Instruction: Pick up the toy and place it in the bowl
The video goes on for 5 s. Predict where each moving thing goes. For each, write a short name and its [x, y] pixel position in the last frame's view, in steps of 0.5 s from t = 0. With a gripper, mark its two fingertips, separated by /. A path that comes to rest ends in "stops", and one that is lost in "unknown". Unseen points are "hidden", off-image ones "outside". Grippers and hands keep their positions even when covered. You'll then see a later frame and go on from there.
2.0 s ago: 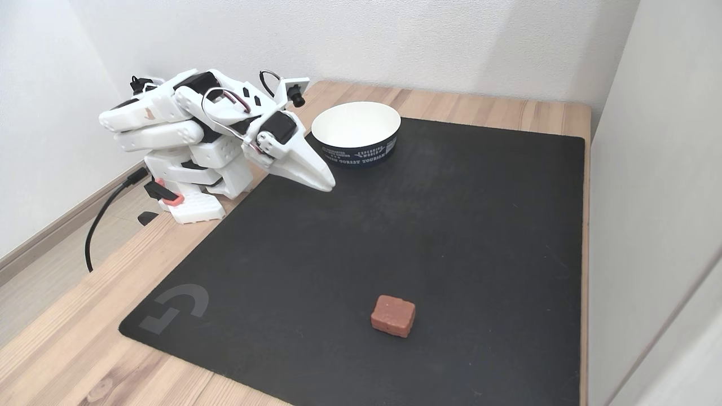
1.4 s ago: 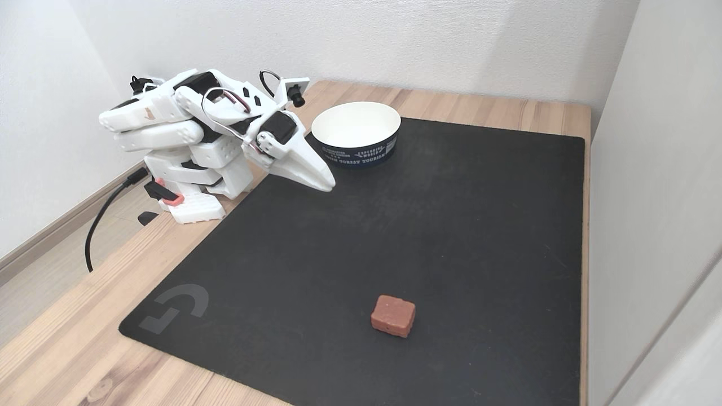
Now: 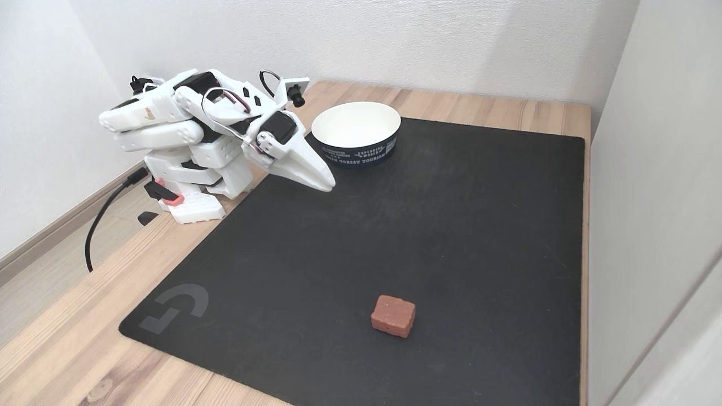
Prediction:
gripper: [332, 190]/[332, 190] [332, 190]/[332, 190] [332, 190]/[332, 190] [330, 193]/[330, 192] [329, 163]/[330, 163] [313, 209]/[313, 209] [327, 281]/[327, 281] [378, 290]/[378, 290] [390, 303]/[391, 303] [389, 304]/[390, 304] [384, 302]/[385, 302]

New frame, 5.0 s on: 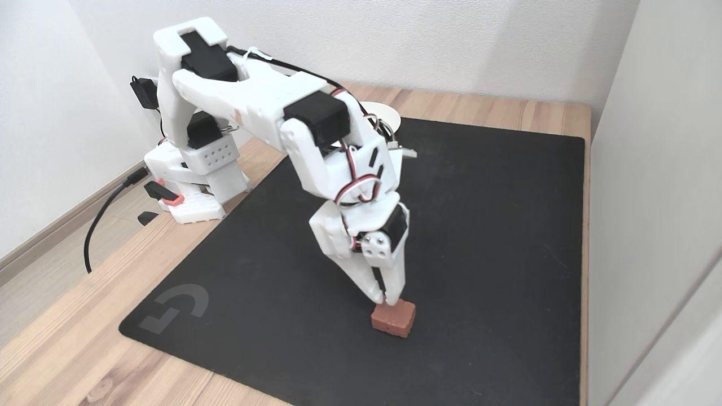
reddish-brown toy block: [393, 316] [393, 316] [393, 316] [393, 316] [395, 317] [398, 306] [420, 251] [411, 112] [359, 112] [367, 120] [375, 129]
gripper: [384, 302]/[385, 302] [374, 290]/[406, 294] [368, 301]/[398, 307] [377, 322]/[406, 328] [378, 327]/[399, 333] [378, 328]/[390, 331] [413, 254]/[423, 255] [406, 122]/[414, 119] [357, 115]/[363, 112] [346, 129]/[352, 126] [346, 130]/[357, 124]

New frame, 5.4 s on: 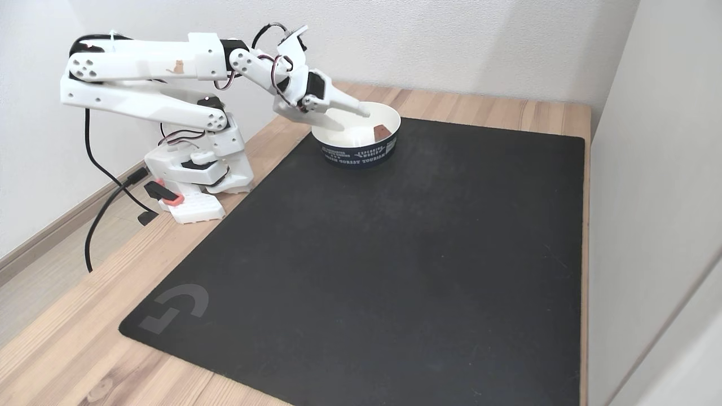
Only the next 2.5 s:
gripper: [347, 129]/[363, 121] [365, 85]/[365, 85] [338, 141]/[338, 141] [343, 172]/[343, 172] [331, 192]/[331, 191] [329, 193]/[329, 193]

